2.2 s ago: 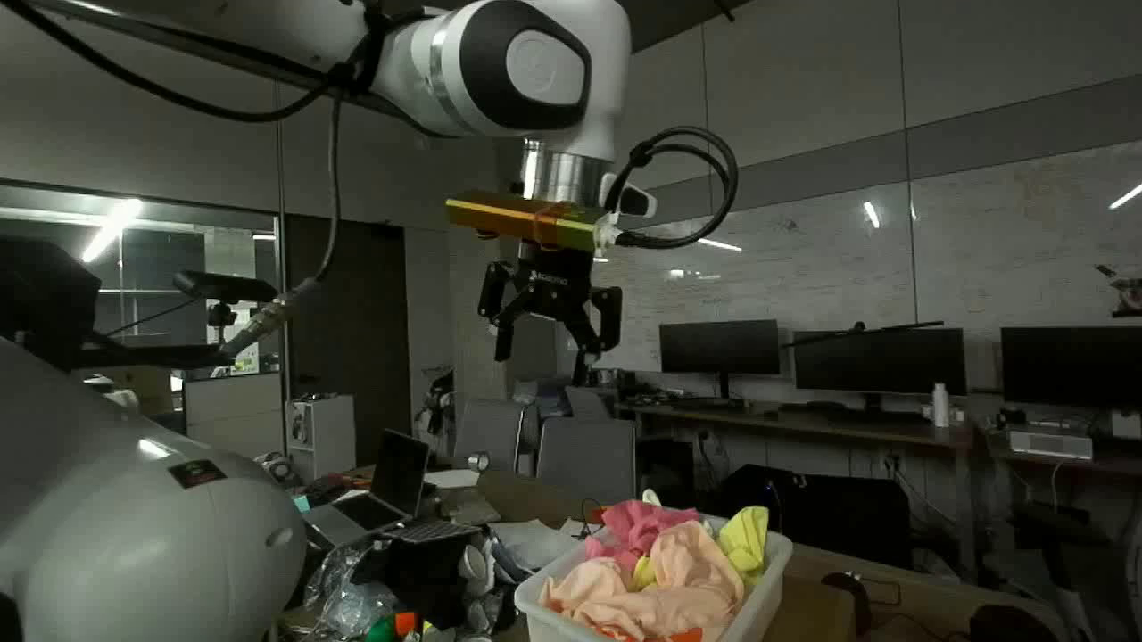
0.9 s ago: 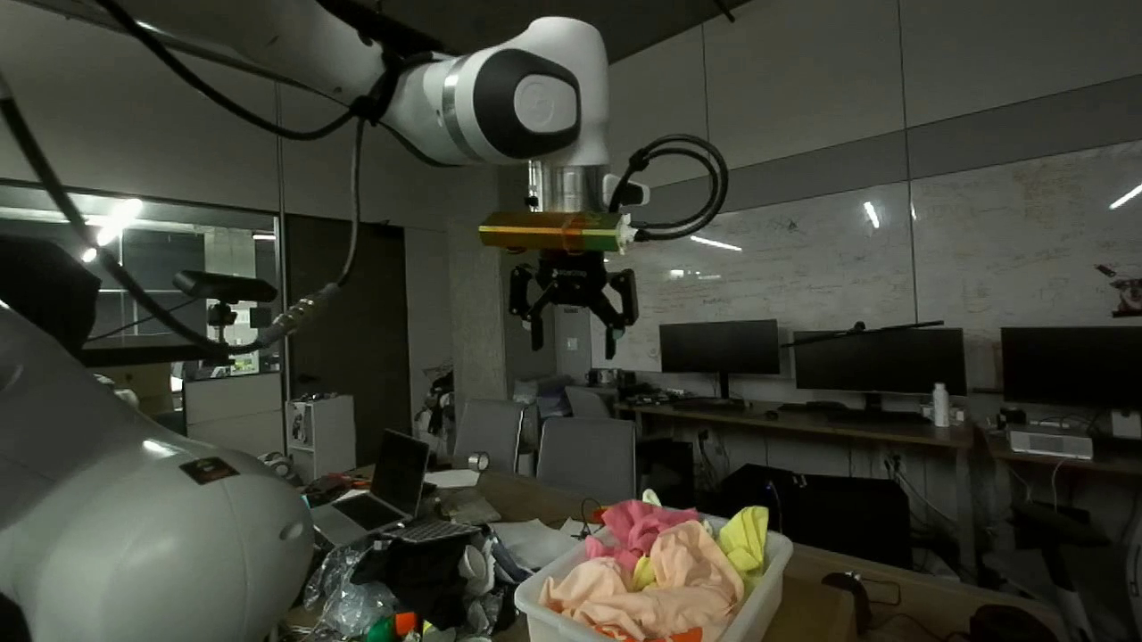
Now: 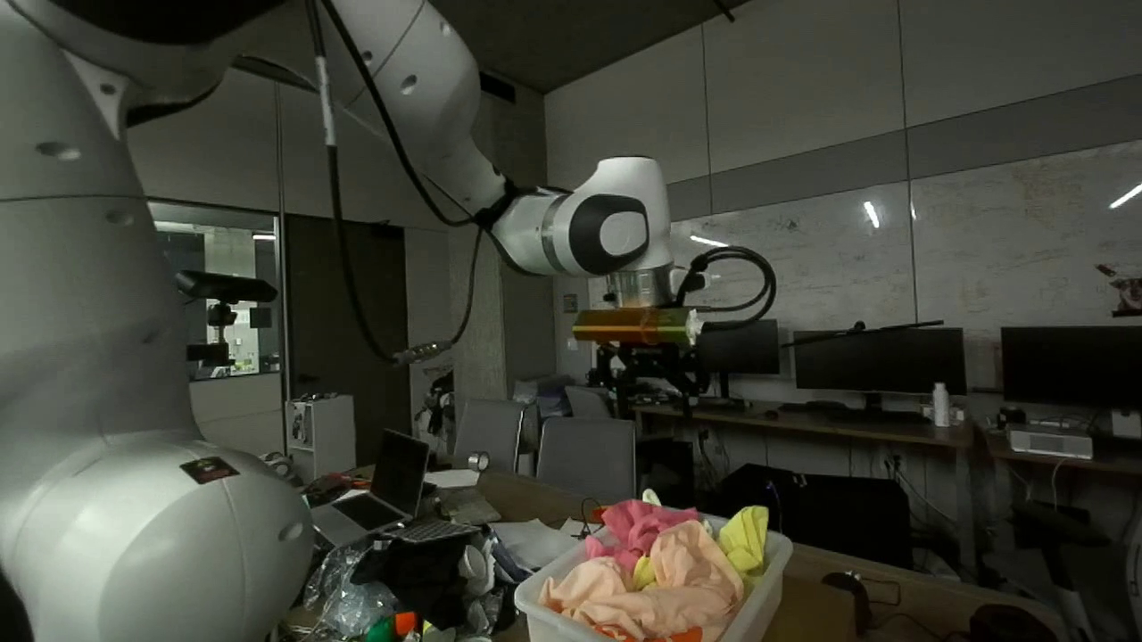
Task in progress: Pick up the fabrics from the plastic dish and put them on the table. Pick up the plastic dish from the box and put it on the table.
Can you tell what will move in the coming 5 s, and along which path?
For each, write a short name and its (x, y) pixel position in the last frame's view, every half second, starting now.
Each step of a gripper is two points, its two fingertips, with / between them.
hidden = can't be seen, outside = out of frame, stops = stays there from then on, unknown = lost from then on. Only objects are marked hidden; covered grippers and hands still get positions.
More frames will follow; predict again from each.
peach printed shirt: (649, 590) (649, 590) (649, 590) (649, 590) (646, 594) (642, 599) (644, 591) (653, 572) (663, 552) (670, 490) (634, 444)
yellow cloth: (716, 551) (716, 551) (716, 551) (716, 551) (715, 556) (714, 563) (712, 551) (706, 519) (700, 488) (685, 381) (638, 325)
pink cloth: (642, 544) (642, 544) (642, 544) (642, 544) (642, 545) (641, 546) (641, 546) (642, 547) (642, 547) (643, 558) (644, 570)
gripper: (687, 417)/(627, 413) (715, 469)/(654, 462) (719, 497)/(659, 485) (722, 541)/(663, 522) (719, 597)/(660, 572) (703, 604)/(659, 585) (681, 585)/(669, 580) (672, 570)/(662, 566) (691, 474)/(681, 471) (681, 348)/(671, 348) (644, 289)/(634, 289)

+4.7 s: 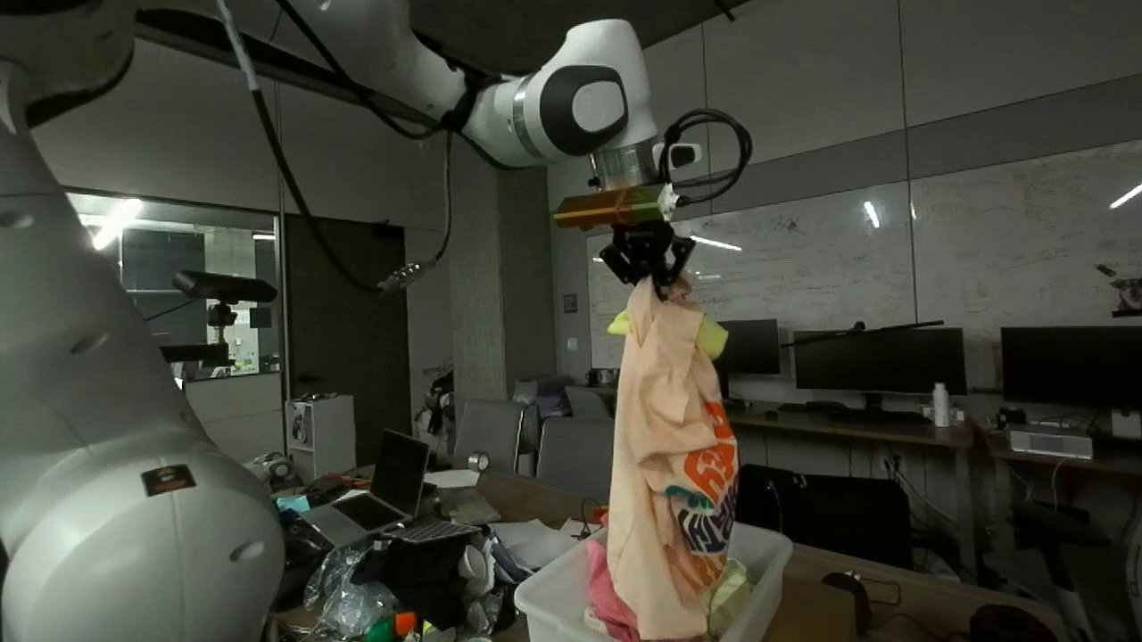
peach printed shirt: (669, 464) (602, 430) (510, 440) (455, 444) (476, 449) (489, 481) hidden hidden hidden hidden hidden
yellow cloth: (673, 332) (604, 320) (487, 325) (455, 326) (457, 337) (476, 366) hidden hidden hidden hidden hidden
gripper: (665, 309)/(655, 309) (601, 297)/(591, 297) (498, 319)/(489, 316) (455, 326)/(447, 322) (464, 333)/(457, 329) (488, 363)/(476, 358) (520, 364)/(482, 351) (572, 363)/(527, 350) (621, 383)/(572, 370) (635, 429)/(584, 411) (640, 477)/(588, 453)

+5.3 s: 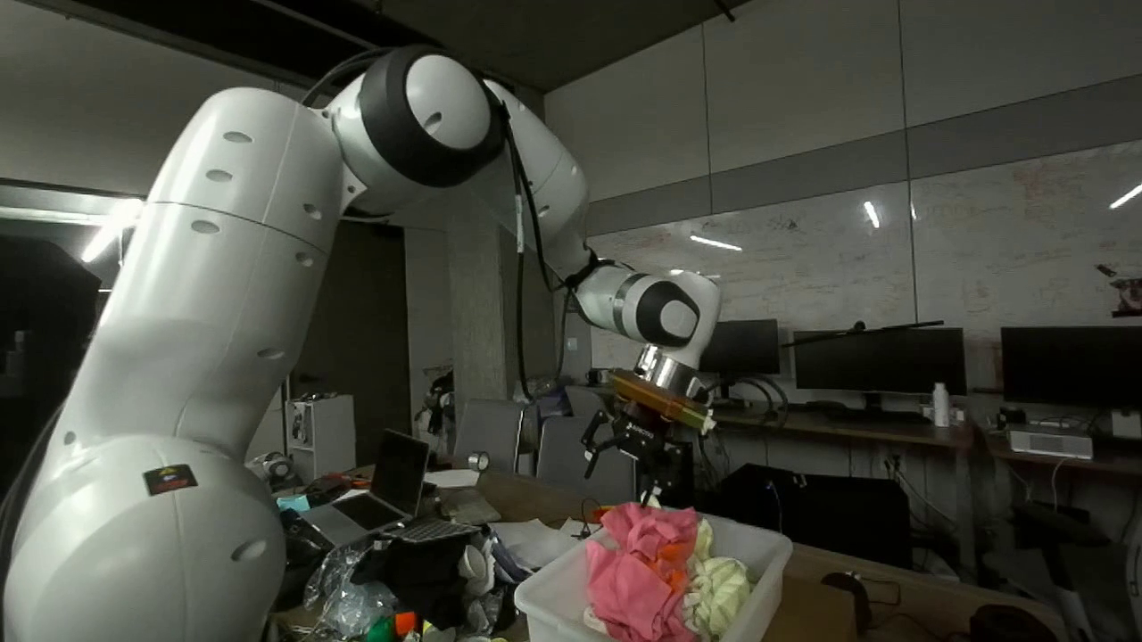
pink cloth: (642, 572) (642, 575) (642, 578) (644, 581) (649, 585) (655, 585) (661, 550) (655, 473) (618, 394) (580, 330) (546, 353)
cream towel: (655, 572) (654, 576) (654, 580) (654, 584) (655, 588) (657, 589) (660, 580) (659, 546) (629, 474) (593, 416) (554, 441)
pale green cloth: (716, 596) (716, 596) (716, 596) (716, 596) (719, 597) (721, 597) (721, 584) (713, 540) (672, 456) (627, 387) (591, 411)
gripper: (642, 506)/(590, 479) (646, 547)/(593, 520) (670, 578)/(614, 558) (696, 576)/(640, 564) (692, 579)/(652, 570) (679, 574)/(665, 571) (686, 532)/(674, 529) (680, 431)/(669, 430) (645, 339)/(635, 339) (596, 292)/(586, 293) (558, 314)/(549, 316)

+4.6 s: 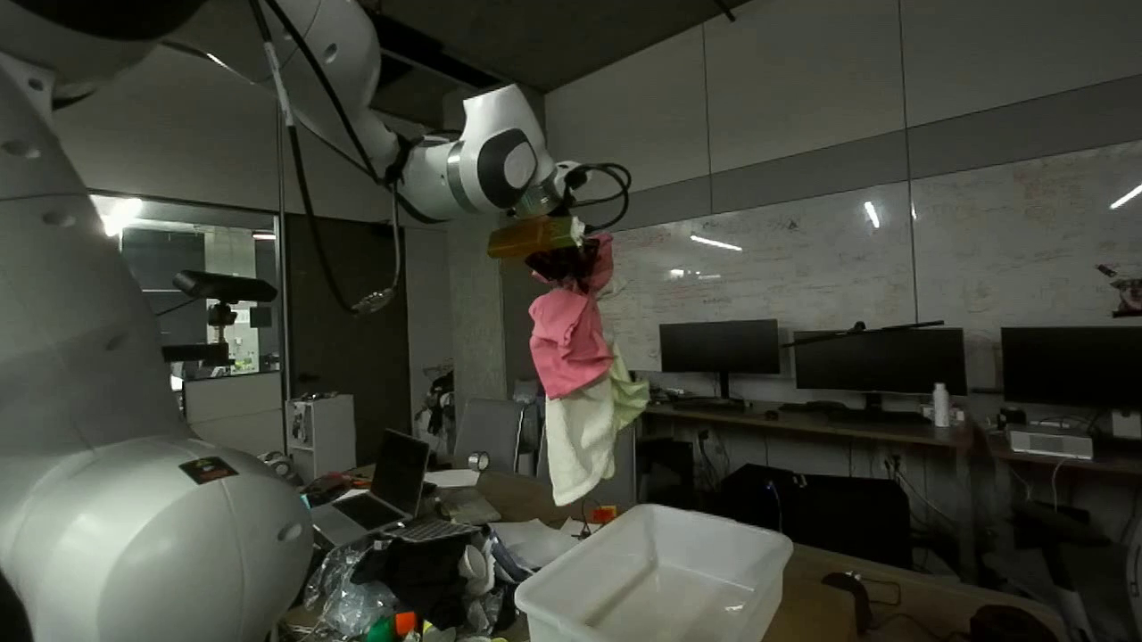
pink cloth: (571, 328) (542, 359) (535, 387) hidden hidden hidden hidden hidden hidden hidden hidden
cream towel: (582, 414) (549, 448) (537, 478) hidden hidden hidden hidden hidden hidden hidden hidden
pale green cloth: (616, 385) (586, 417) (576, 444) hidden hidden hidden hidden hidden hidden hidden hidden
gripper: (587, 292)/(577, 293) (554, 322)/(545, 324) (548, 348)/(538, 350) (559, 349)/(526, 356) (565, 345)/(520, 354) (581, 361)/(536, 368) (590, 387)/(544, 392) (604, 432)/(556, 435) (617, 482)/(566, 481) (617, 511)/(564, 504) (623, 533)/(568, 526)

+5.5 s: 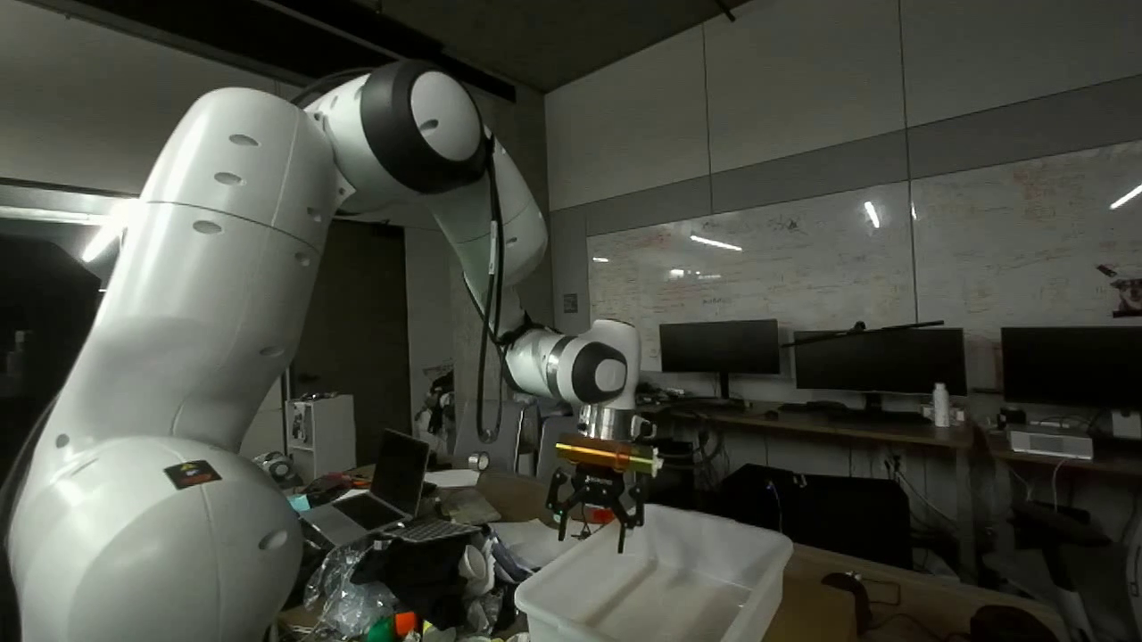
white plastic dish: (657, 590) (657, 590) (660, 592) (669, 594) (675, 587) (696, 572) (692, 551) (665, 529) (637, 507) (597, 495) (543, 495)
gripper: (619, 549)/(564, 539) (631, 563)/(578, 551) (630, 583)/(577, 571) (619, 584)/(587, 578) (611, 576)/(606, 574) (615, 541)/(613, 541) (621, 507)/(619, 507) (617, 467)/(615, 467) (597, 437)/(595, 438) (570, 426)/(569, 427) (537, 420)/(536, 420)

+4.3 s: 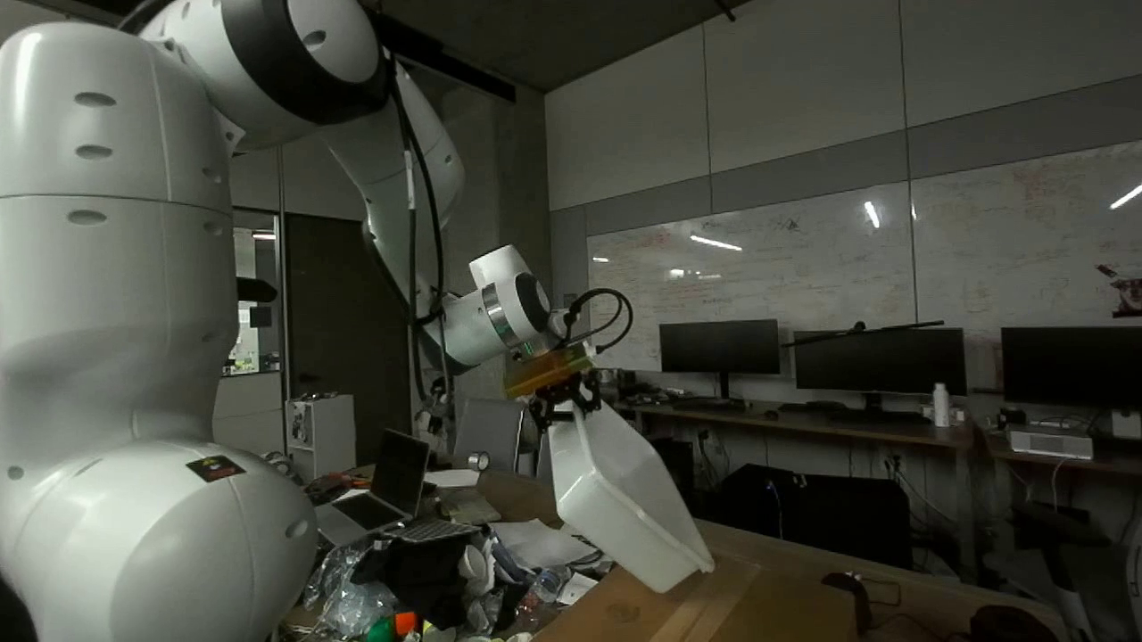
white plastic dish: (623, 496) (568, 495) (514, 494) (483, 496) (488, 490) (492, 517) (495, 556) (499, 595) stops
gripper: (583, 430)/(581, 430) (553, 424)/(552, 424) (517, 416)/(516, 417) (488, 416)/(486, 417) (488, 414)/(487, 415) (497, 406)/(492, 409) (518, 398)/(492, 415) (539, 407)/(499, 426) (578, 399)/(531, 405) (648, 405)/(597, 401) (679, 419)/(626, 405)

